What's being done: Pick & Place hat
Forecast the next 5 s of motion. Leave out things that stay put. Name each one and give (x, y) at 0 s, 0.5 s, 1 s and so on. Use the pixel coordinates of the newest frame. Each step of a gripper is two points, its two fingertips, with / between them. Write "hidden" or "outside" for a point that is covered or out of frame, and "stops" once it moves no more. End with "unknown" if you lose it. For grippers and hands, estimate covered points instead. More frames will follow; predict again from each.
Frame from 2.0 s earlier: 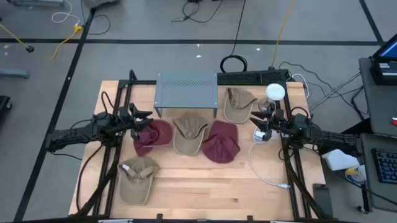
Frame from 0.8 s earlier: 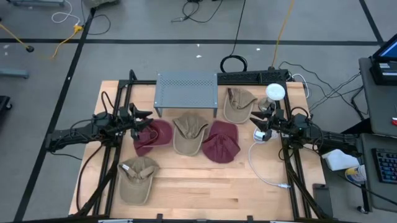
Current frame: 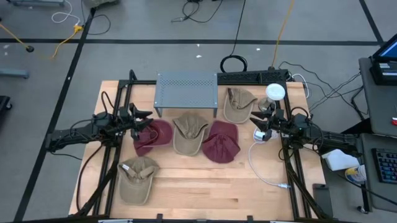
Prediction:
robot's right gripper: (249, 119)/(250, 114) (249, 119)/(250, 114) (251, 115)/(252, 110) (257, 97)/(259, 93) (247, 91)/(250, 87) (249, 106)/(252, 103) (262, 118)/(266, 116) (262, 120)/(266, 117) (255, 123)/(265, 121) (247, 125)/(257, 124) (244, 124)/(254, 124)

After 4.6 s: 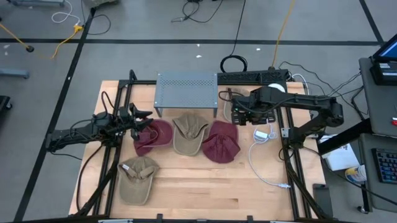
robot's right gripper: (246, 124)/(255, 124) (243, 124)/(252, 124) (235, 125)/(244, 125) (235, 131)/(244, 130) (233, 135)/(242, 135) (231, 137)/(240, 137) (232, 137)/(239, 137) (235, 138)/(235, 138) (232, 137)/(232, 137) (235, 136)/(235, 136) (241, 132)/(241, 132)

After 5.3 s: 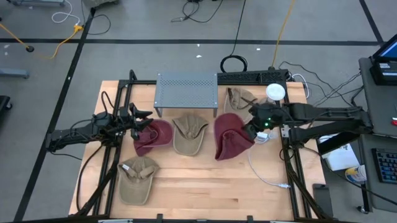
maroon baseball cap: (231, 136) (231, 133) (226, 126) (221, 121) (213, 118) (208, 114) (206, 106) (207, 100) (209, 95) stops
robot's left gripper: (153, 113)/(154, 120) (153, 113)/(154, 120) (153, 113)/(154, 120) (153, 113)/(154, 120) (153, 114)/(154, 119) (149, 110)/(148, 116) (148, 102)/(148, 108) (161, 91)/(162, 99) (179, 88)/(180, 99) (192, 85)/(194, 101) (195, 83)/(199, 98)
robot's right gripper: (242, 128)/(242, 128) (241, 126)/(241, 125) (234, 118)/(234, 118) (232, 112)/(232, 111) (226, 109)/(226, 108) (220, 103)/(220, 103) (221, 94)/(221, 94) (224, 85)/(224, 84) (227, 81)/(227, 81) stops

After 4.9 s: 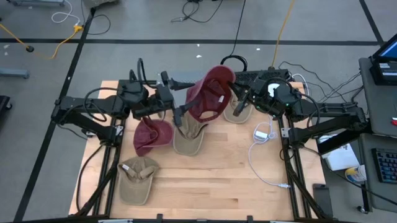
maroon baseball cap: (210, 94) (210, 94) (207, 96) (204, 98) (202, 95) (195, 100) (191, 110) (199, 118) (213, 124) (220, 127) (218, 126)
robot's left gripper: (195, 84)/(200, 99) (193, 82)/(198, 93) (194, 82)/(197, 89) (194, 83)/(194, 83) (192, 77)/(192, 77) (183, 75)/(183, 75) (173, 95)/(173, 95) (176, 99)/(176, 99) (191, 107)/(191, 107) (197, 114)/(197, 114) (195, 119)/(195, 119)
robot's right gripper: (227, 81)/(227, 81) (227, 82)/(227, 82) (223, 87)/(223, 87) (221, 93)/(222, 90) (227, 90)/(229, 86) (234, 93)/(236, 90) (229, 108)/(230, 104) (218, 122)/(218, 118) (218, 127)/(217, 122) (226, 128)/(224, 124) (236, 108)/(235, 103)

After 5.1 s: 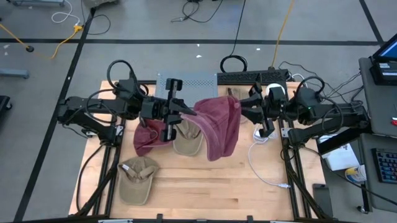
maroon baseball cap: (218, 125) (210, 128) (206, 132) (204, 134) (206, 133) (206, 133) (205, 132) (206, 130) (212, 128) (220, 126) (242, 107)
robot's left gripper: (195, 118)/(195, 118) (189, 116)/(189, 116) (184, 119)/(184, 119) (183, 122)/(183, 122) (189, 119)/(189, 119) (187, 121)/(187, 121) (185, 117)/(185, 117) (188, 116)/(188, 116) (190, 116)/(190, 116) (193, 110)/(193, 112) (207, 99)/(204, 106)
robot's right gripper: (236, 108)/(234, 103) (234, 113)/(233, 109) (236, 119)/(233, 118) (236, 118)/(232, 119) (234, 118)/(229, 120) (231, 120)/(227, 122) (232, 119)/(228, 122) (229, 119)/(224, 122) (230, 119)/(228, 121) (251, 114)/(250, 114) (278, 99)/(276, 99)

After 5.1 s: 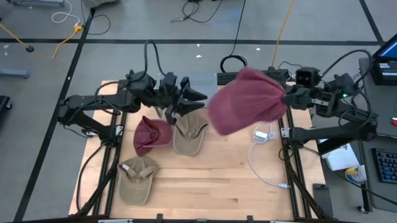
maroon baseball cap: (247, 102) (270, 106) (256, 94) (247, 85) (240, 83) (239, 85) (231, 89) (219, 92) (200, 89) (182, 86) (172, 81)
robot's left gripper: (207, 98)/(205, 105) (207, 101)/(205, 101) (207, 104)/(207, 103) (214, 101)/(214, 99) (218, 95)/(216, 93) (217, 96)/(216, 95) (209, 96)/(209, 96) (190, 92)/(190, 92) (174, 87)/(174, 87) (158, 84)/(158, 84) (147, 77)/(147, 77)
robot's right gripper: (282, 98)/(281, 98) (285, 94)/(284, 93) (270, 85)/(269, 84) (261, 74)/(260, 73) (254, 74)/(253, 73) (251, 78)/(249, 76) (247, 87)/(240, 81) (259, 95)/(253, 88) (246, 97)/(243, 90) (234, 97)/(232, 90) (222, 99)/(222, 92)

